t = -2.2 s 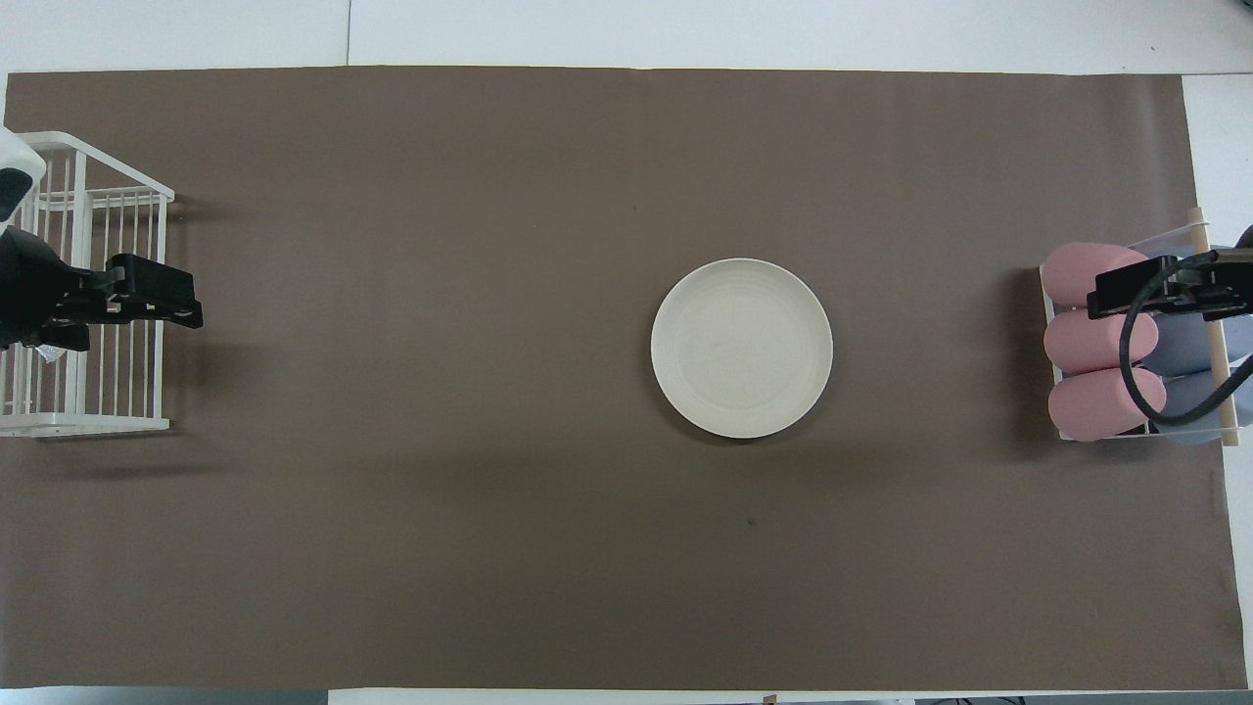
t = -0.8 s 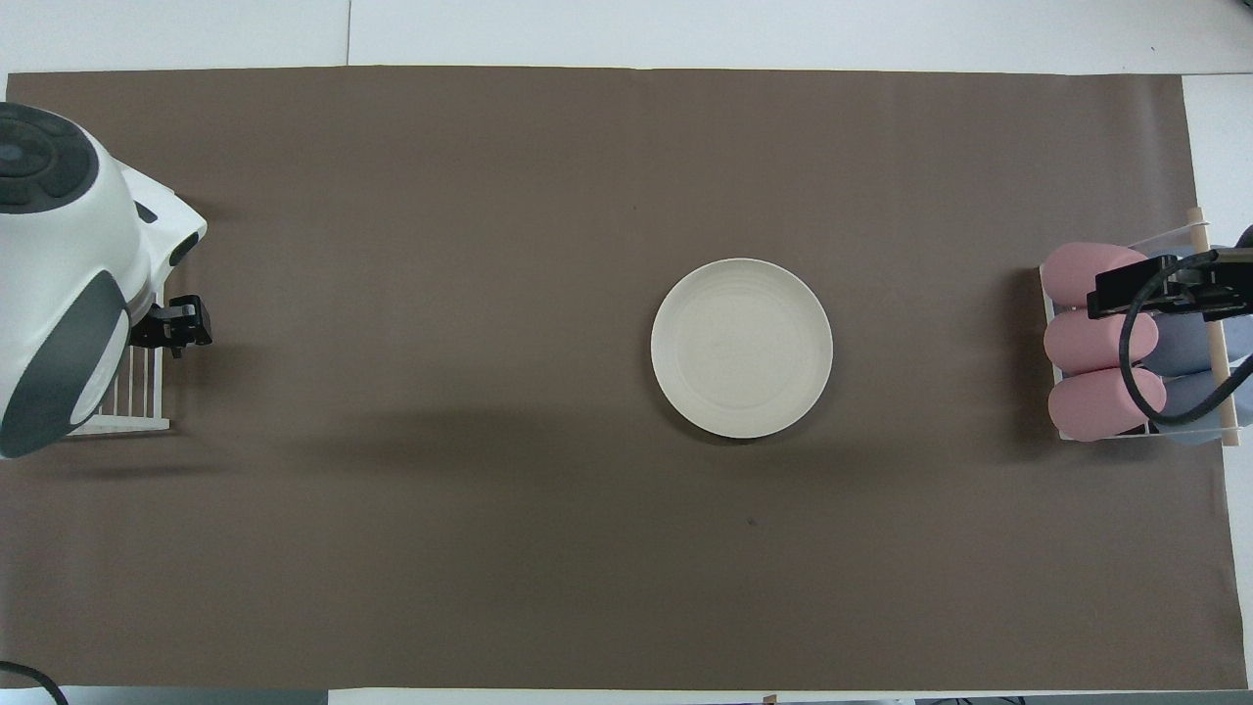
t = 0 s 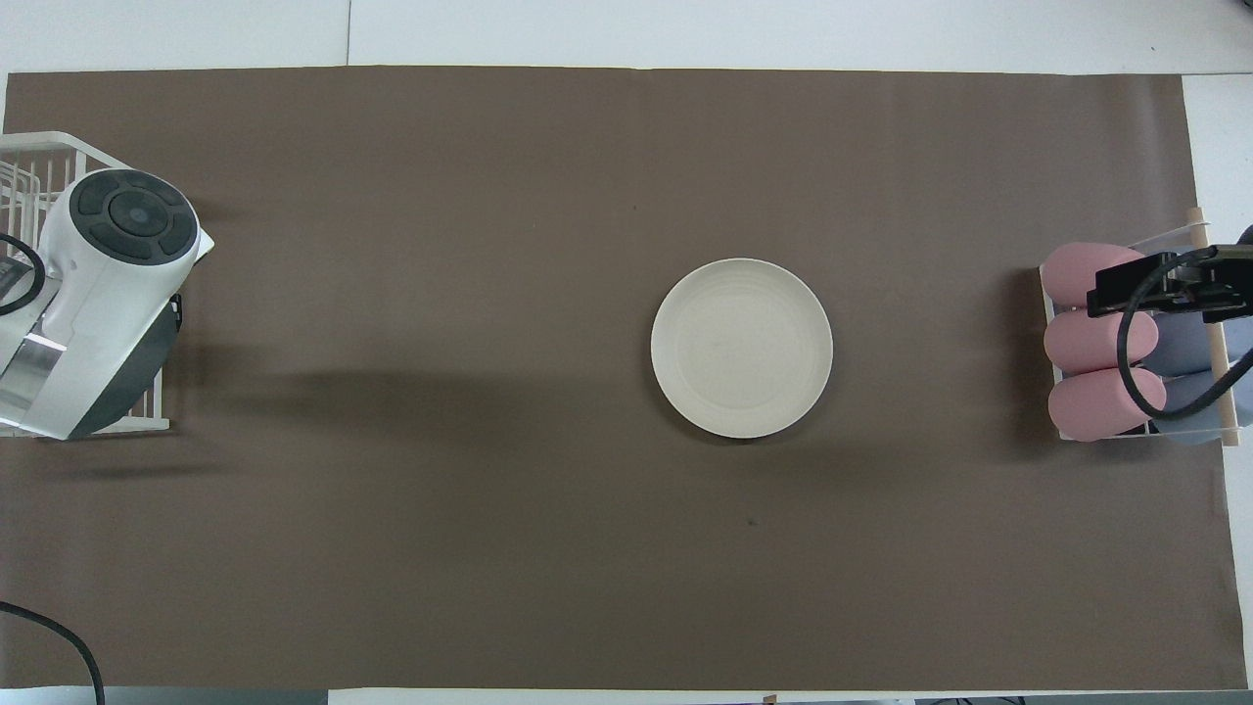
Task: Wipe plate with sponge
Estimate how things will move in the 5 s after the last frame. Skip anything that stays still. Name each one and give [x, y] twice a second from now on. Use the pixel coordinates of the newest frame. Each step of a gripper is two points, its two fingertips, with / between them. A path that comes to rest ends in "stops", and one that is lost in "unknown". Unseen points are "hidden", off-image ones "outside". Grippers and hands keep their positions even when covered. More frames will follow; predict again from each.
silver mesh sponge: hidden hidden hidden hidden hidden hidden [116, 318] [281, 310] [362, 284] [413, 285] [474, 339]
robot's left gripper: [128, 330]/[17, 330] [117, 327]/[12, 325] [72, 327]/[58, 326] [60, 312]/[55, 312] [56, 293]/[51, 293] [79, 297]/[74, 297] [138, 305]/[133, 306] [277, 294]/[274, 296] [354, 263]/[352, 266] [408, 268]/[407, 271] [460, 329]/[460, 332]
robot's right gripper: [1205, 307]/[1096, 302] [1204, 308]/[1095, 301] [1203, 312]/[1093, 301] [1198, 344]/[1088, 319] [1183, 345]/[1074, 317] [1151, 357]/[1047, 310] [1129, 364]/[1027, 312] [1123, 374]/[1021, 319] [1006, 422]/[927, 338] [859, 438]/[806, 337] [722, 435]/[688, 333]

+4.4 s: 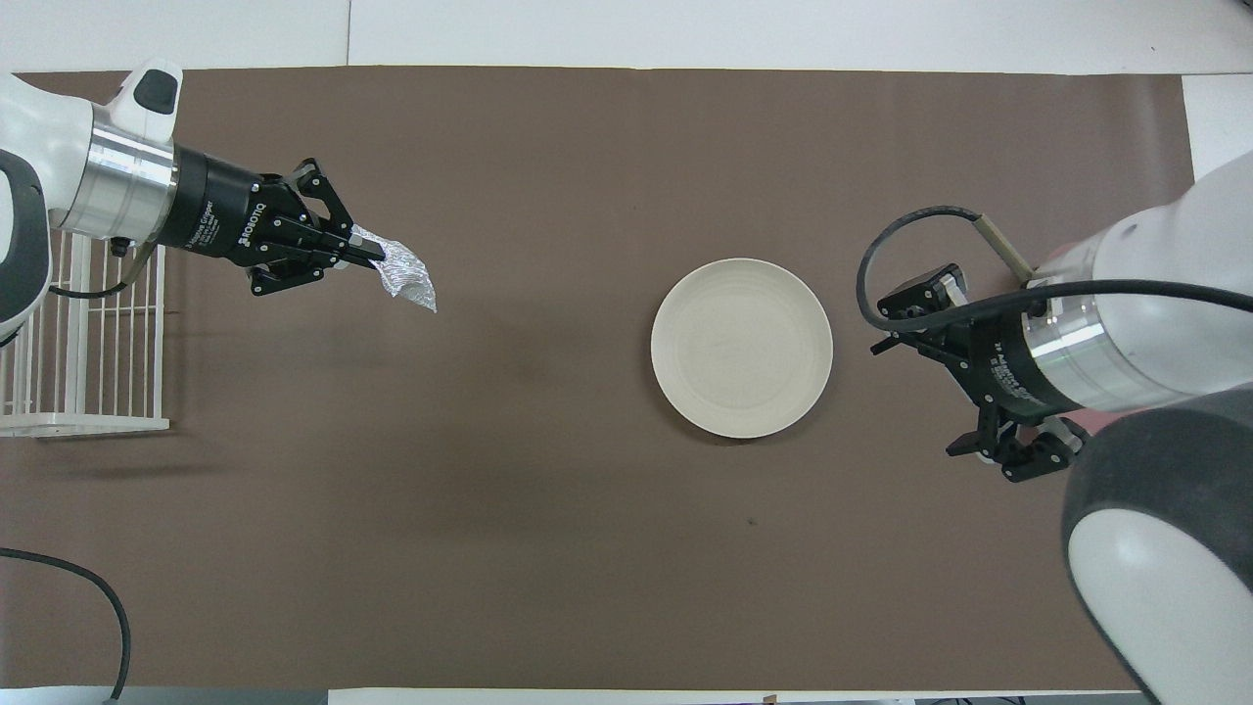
silver mesh sponge: [397, 270] [458, 325] [519, 380] [542, 401] [547, 425] [550, 430] [546, 436] [546, 443] [567, 436] [620, 408] [684, 377]
robot's left gripper: [396, 256]/[395, 260] [444, 305]/[443, 308] [482, 383]/[482, 386] [503, 406]/[503, 408] [522, 432]/[522, 434] [520, 436]/[520, 437] [521, 441]/[521, 443] [519, 448]/[519, 449] [517, 447]/[517, 456] [490, 450]/[476, 476] [444, 454]/[410, 473]
robot's right gripper: [895, 441]/[837, 343] [748, 433]/[710, 330] [707, 420]/[677, 317] [647, 440]/[627, 335] [592, 476]/[573, 375] [592, 473]/[575, 374] [586, 471]/[569, 391] [579, 434]/[575, 420] [601, 423]/[598, 413] [644, 394]/[641, 385] [706, 361]/[702, 353]

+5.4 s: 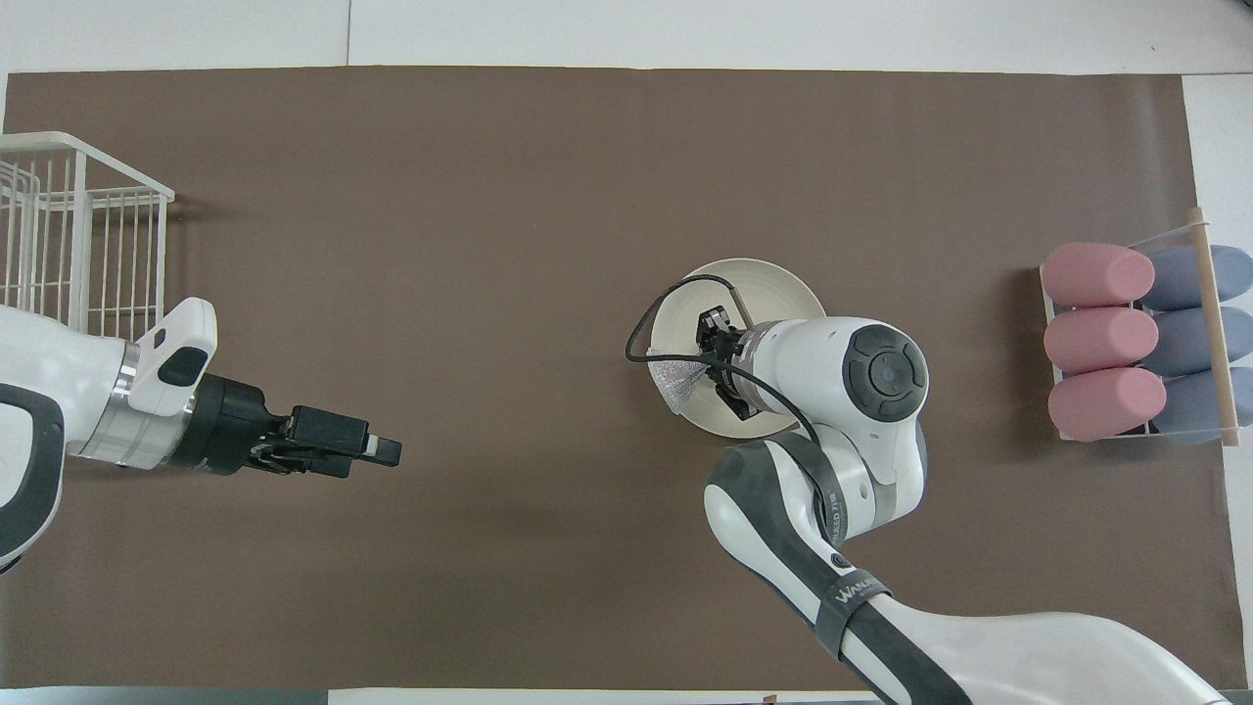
silver mesh sponge: [687, 380] [733, 363] [738, 362] [688, 382] [734, 364] [713, 375] [684, 389] [717, 407] [770, 454] [717, 476] [713, 460]
robot's left gripper: [382, 453]/[333, 464] [281, 423]/[202, 432] [181, 385]/[77, 397] [144, 336]/[32, 351] [174, 337]/[63, 348] [178, 332]/[67, 344] [185, 331]/[75, 341] [187, 331]/[77, 341] [197, 329]/[96, 346] [230, 336]/[141, 362] [329, 339]/[273, 388]
robot's right gripper: [702, 364]/[699, 357] [741, 348]/[738, 341] [761, 344]/[757, 337] [700, 372]/[697, 366] [766, 338]/[762, 332] [719, 361]/[715, 355] [707, 374]/[703, 367] [762, 391]/[757, 383] [798, 437]/[793, 426] [755, 462]/[750, 451] [747, 445]/[743, 434]

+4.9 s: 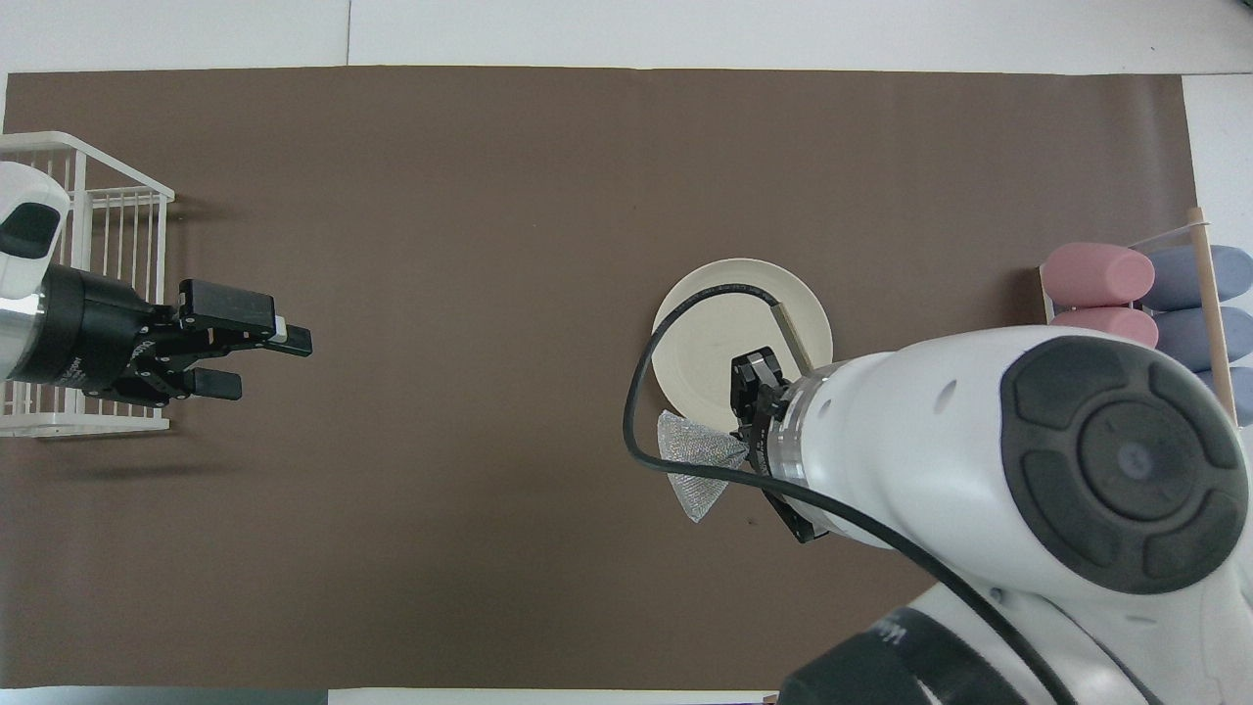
silver mesh sponge: [713, 460] [713, 460] [713, 460] [713, 460] [706, 449] [705, 445] [705, 445] [701, 443] [645, 397] [514, 401] [423, 438]
robot's left gripper: [304, 343]/[240, 385] [428, 330]/[395, 394] [562, 316]/[546, 394] [646, 373]/[622, 448] [683, 403]/[658, 475] [693, 410]/[684, 438] [690, 421]/[688, 425] [685, 417]/[684, 421] [613, 381]/[612, 385] [485, 378]/[483, 383] [402, 415]/[399, 418]
robot's right gripper: [748, 446]/[743, 434] [746, 446]/[742, 434] [746, 446]/[742, 434] [746, 446]/[742, 434] [738, 430]/[734, 418] [737, 428]/[733, 417] [736, 429]/[732, 418] [800, 463]/[756, 384] [937, 423]/[858, 349] [1043, 377]/[948, 332] [1106, 291]/[1002, 284]

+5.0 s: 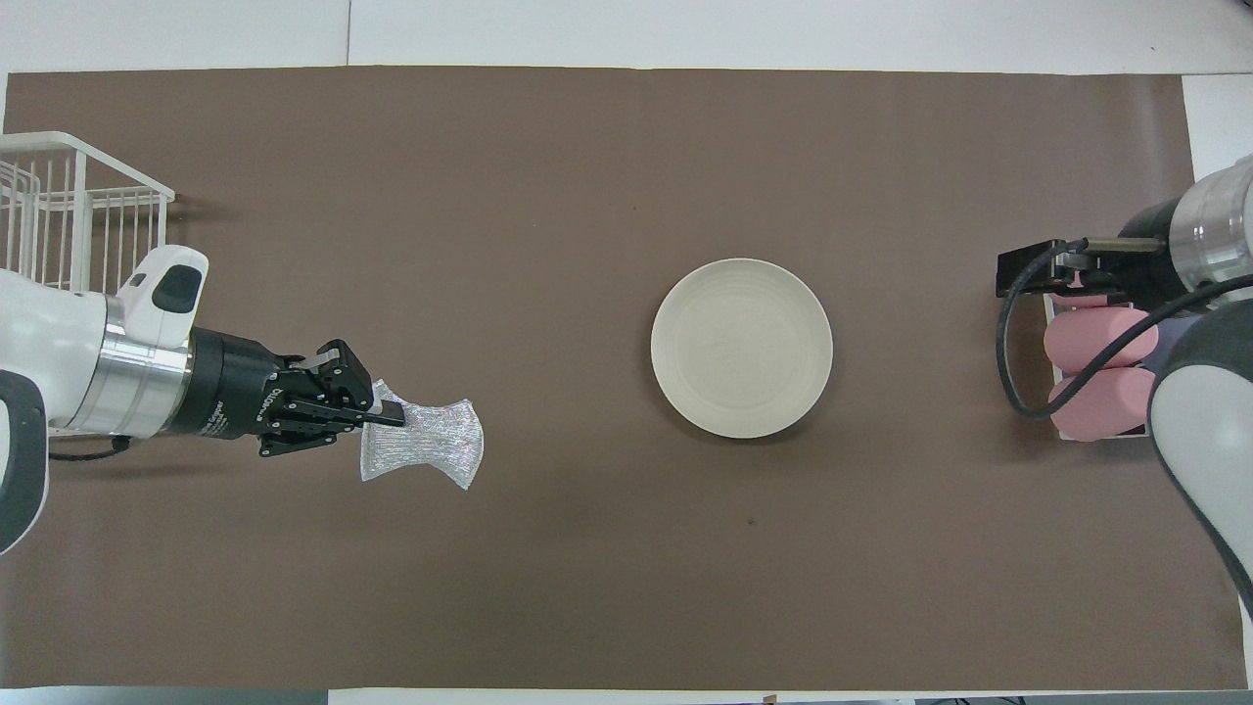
silver mesh sponge: [421, 439] [333, 445] [242, 444] [188, 439] hidden hidden hidden hidden hidden hidden [47, 307]
robot's left gripper: [400, 415]/[397, 418] [327, 422]/[323, 424] [210, 414]/[204, 415] [54, 381]/[46, 382] [13, 317]/[5, 317] [32, 292]/[25, 292] [48, 297]/[42, 298] [76, 292]/[15, 301] [101, 286]/outside [121, 277]/[14, 302] [117, 304]/outside
robot's right gripper: [1107, 289]/[1003, 283] [1157, 285]/[1052, 294] [1157, 288]/[1052, 298] [1166, 293]/[1061, 301] [1215, 326]/[1108, 329] stops

